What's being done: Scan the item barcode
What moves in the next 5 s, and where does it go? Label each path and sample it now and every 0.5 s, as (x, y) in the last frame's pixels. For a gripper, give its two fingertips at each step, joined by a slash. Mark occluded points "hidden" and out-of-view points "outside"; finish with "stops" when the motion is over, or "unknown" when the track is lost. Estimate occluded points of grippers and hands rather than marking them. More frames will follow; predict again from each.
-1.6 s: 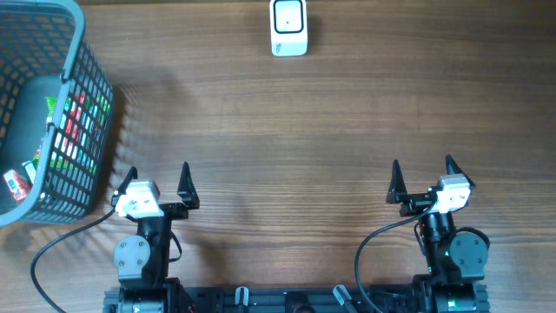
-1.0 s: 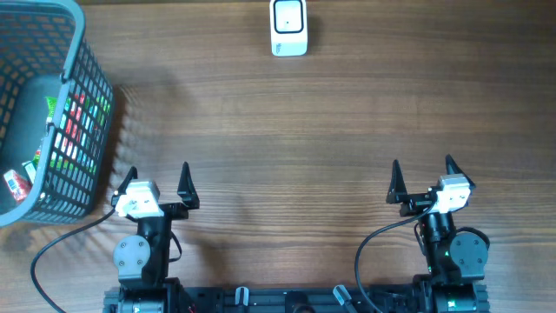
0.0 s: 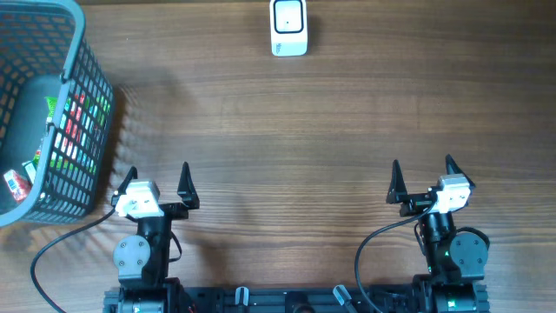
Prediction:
robot's left gripper: (136, 167)/(183, 163) (136, 167)/(183, 163) (137, 166)/(184, 163) (142, 178)/(190, 178) (114, 128)/(173, 125) outside/(41, 50) outside (7, 135)/(44, 111) (30, 133)/(66, 119) (44, 116)/(82, 115) (53, 131)/(91, 130)

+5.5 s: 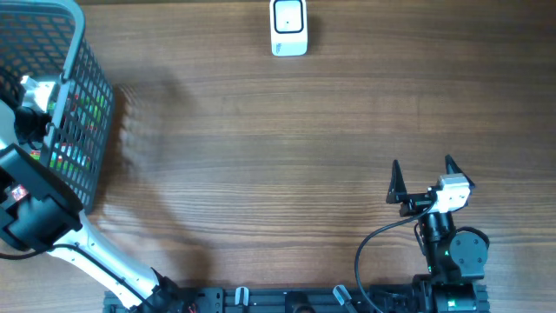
green snack bag: (69, 132) (66, 132) (64, 132) (63, 132) (63, 132) (61, 132) (59, 130) (58, 130) (58, 130) (55, 130) (17, 97)
teal wrapped packet: (76, 132) (69, 134) (68, 136) (64, 136) (59, 134) (57, 134) (49, 131) (43, 130) (40, 128) (35, 126) (4, 80)
long red stick sachet: (64, 127) (54, 129) (53, 129) (53, 129) (50, 129) (50, 127) (47, 126) (44, 126) (44, 126) (34, 122) (3, 87)
robot's left gripper: (42, 133)/(83, 133) (26, 129)/(69, 131) (38, 137)/(79, 138) (40, 139)/(81, 138) (24, 128)/(67, 125) (40, 138)/(79, 136) (36, 135)/(74, 133) (23, 132)/(64, 130) (31, 137)/(69, 133) (50, 134)/(58, 133) outside/(0, 87)

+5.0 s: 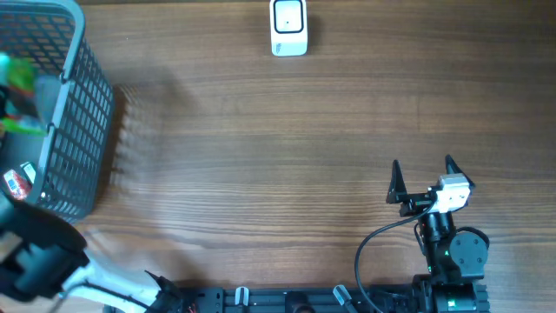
green snack bag: (17, 97) (42, 56) (127, 59) (260, 117) (305, 149) (313, 166) stops
teal wrapped packet: (4, 80) (23, 41) (112, 39) (257, 86) (298, 129) (298, 158) (309, 158) (322, 158) (325, 166) stops
long red stick sachet: (3, 87) hidden hidden (243, 74) (288, 120) (283, 156) (295, 160) (311, 162) (301, 207) (284, 229) (284, 229)
robot's left gripper: outside/(0, 87) outside (122, 35)/(134, 34) (267, 90)/(275, 90) (298, 148)/(305, 147) (282, 160)/(315, 158) (295, 163)/(308, 163) (313, 161)/(322, 163) (304, 157)/(335, 163) (281, 131)/(297, 132) (278, 203)/(295, 199)

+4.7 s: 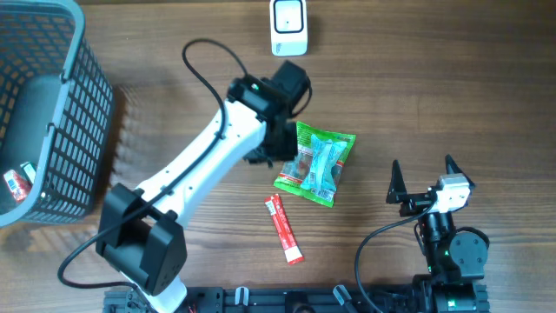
green snack bag: (315, 164) (315, 164) (315, 164) (315, 164) (315, 164) (316, 165) (319, 167) (321, 168) (321, 168) (321, 168) (301, 166)
long red stick sachet: (284, 229) (284, 229) (281, 224) (278, 220) (268, 191) (260, 167) stops
robot's left gripper: (267, 158)/(285, 157) (279, 223)/(296, 219) (278, 228)/(291, 224) (275, 216)/(277, 215) (251, 166)/(251, 166) (257, 154)/(268, 154) (279, 170)/(279, 170) (277, 189)/(287, 189) (285, 165)/(302, 163) (297, 170)/(303, 169) (278, 161)/(278, 161)

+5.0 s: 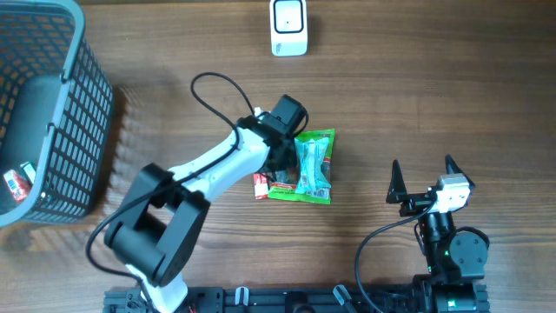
small green and white box: (35, 179) (35, 179) (35, 179) (35, 179) hidden hidden hidden (33, 178) (22, 144) (11, 111) (30, 89)
robot's left gripper: (278, 161)/(278, 161) (252, 158)/(256, 157) (248, 163)/(248, 163) (238, 147)/(248, 146) (36, 75)/(84, 36) outside outside/(18, 146) (7, 198)/(43, 166) (30, 188)/(45, 174) (3, 160)/(16, 147) outside

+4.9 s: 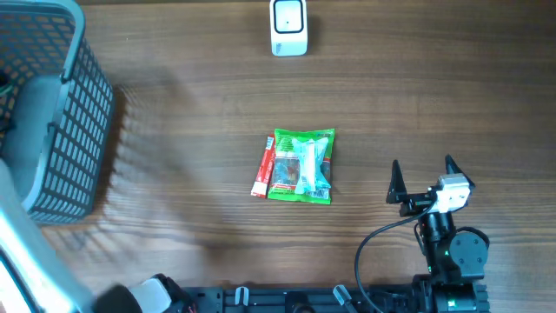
small red and white packet: hidden hidden hidden (235, 166) (228, 164) (222, 163) stops
small green and white box: (2, 83) (144, 112) (228, 148) (248, 168) (242, 169) (236, 168) stops
robot's left gripper: outside (130, 91)/(154, 85) (226, 152)/(244, 150) (229, 169)/(254, 167) (228, 168)/(249, 166) (213, 163)/(242, 164) (206, 130)/(246, 127) (229, 134)/(229, 134) (220, 113)/(220, 113) (224, 121)/(225, 121) (278, 141)/(282, 140)
robot's right gripper: (396, 161)/(444, 156) (396, 161)/(444, 156) (396, 161)/(444, 156) (396, 161)/(444, 156) (396, 161)/(444, 156) (396, 161)/(444, 156) (396, 161)/(444, 156) (396, 161)/(444, 156) (396, 161)/(444, 156) (380, 167)/(423, 155) (344, 115)/(363, 103)

